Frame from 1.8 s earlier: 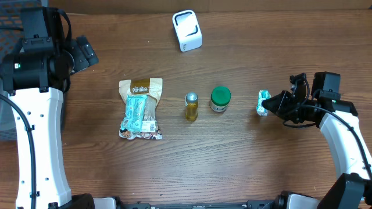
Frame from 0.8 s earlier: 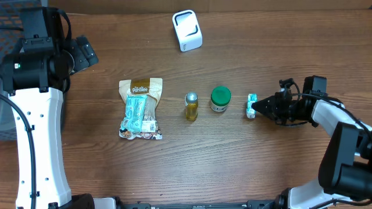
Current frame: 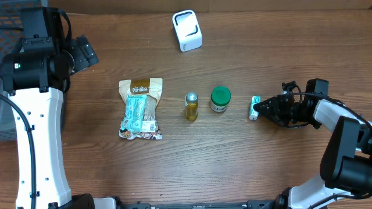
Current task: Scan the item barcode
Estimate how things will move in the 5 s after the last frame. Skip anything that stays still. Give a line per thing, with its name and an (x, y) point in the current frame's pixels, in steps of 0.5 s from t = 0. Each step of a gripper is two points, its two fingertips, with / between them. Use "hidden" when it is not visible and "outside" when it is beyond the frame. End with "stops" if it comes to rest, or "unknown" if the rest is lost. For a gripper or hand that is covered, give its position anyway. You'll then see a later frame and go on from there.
robot's right gripper: (255, 107)/(257, 110) (258, 103)/(266, 111) (259, 99)/(274, 107) (246, 98)/(272, 106) (249, 100)/(267, 107) (245, 101)/(270, 109) (249, 104)/(271, 111) (249, 105)/(271, 112) (249, 108)/(269, 114) (250, 111)/(266, 116) (253, 111)/(263, 114)

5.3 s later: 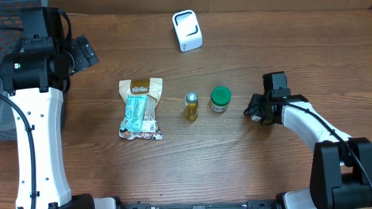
robot's right gripper: (251, 106)/(263, 110) (249, 104)/(268, 110) (249, 101)/(268, 107) (247, 100)/(271, 107) (243, 85)/(267, 91) (217, 67)/(241, 70) (180, 88)/(206, 83) (180, 100)/(205, 96) (182, 103)/(204, 99) (184, 104)/(201, 101) (186, 104)/(195, 102)

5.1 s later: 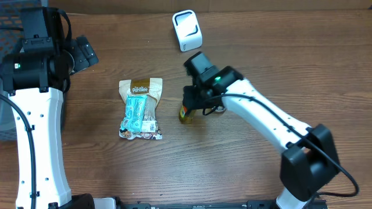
yellow bottle with silver cap: (189, 110) (192, 112) (186, 129) (185, 131) (185, 132) (184, 132) (185, 130) (185, 128) (201, 93) (203, 60) (185, 68)
robot's right gripper: (187, 103)/(195, 102) (198, 106)/(205, 106) (197, 119)/(200, 120) (198, 122)/(200, 122) (198, 122)/(199, 121) (198, 121)/(198, 120) (198, 121)/(199, 121) (197, 118)/(198, 116) (205, 87)/(212, 86) (213, 27)/(222, 24) (195, 13)/(202, 10)

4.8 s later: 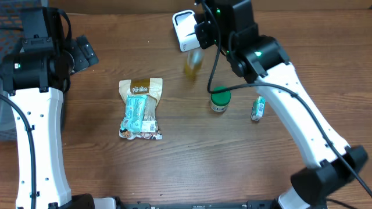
yellow bottle with silver cap: (194, 63) (173, 77) (170, 84) (170, 84) (170, 82) (176, 88) (182, 95) (186, 105) (192, 116) (194, 115) (196, 113)
robot's right gripper: (198, 16)/(204, 13) (194, 35)/(210, 28) (178, 61)/(199, 60) (163, 90)/(176, 94) (161, 96)/(171, 100) (181, 102)/(188, 104) (184, 113)/(191, 113) (189, 114)/(195, 113) (192, 112)/(199, 110) (192, 110)/(199, 107) (197, 107)/(203, 104)

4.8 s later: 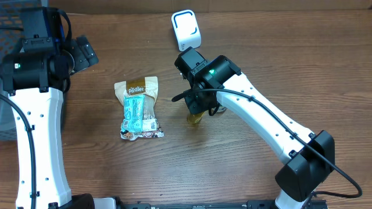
robot's right gripper: (196, 107)/(203, 104) (196, 107)/(203, 103) (187, 95)/(216, 89) (190, 94)/(216, 100) (188, 101)/(211, 108) (185, 104)/(206, 110) (192, 108)/(204, 111) (189, 108)/(205, 108) (186, 106)/(205, 105) (191, 108)/(202, 107) (187, 109)/(206, 106)

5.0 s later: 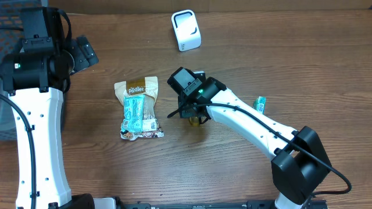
yellow bottle with silver cap: (195, 113) (195, 113) (195, 113) (189, 111) (194, 105) (192, 87) (193, 3) (185, 1) hidden hidden hidden
robot's right gripper: (187, 109)/(206, 106) (189, 107)/(203, 108) (190, 107)/(202, 108) (191, 101)/(201, 102) (200, 96)/(206, 94) (198, 75)/(203, 72) (201, 3)/outside (190, 10)/(197, 5) (191, 16)/(197, 10) outside (300, 63)/(309, 65)

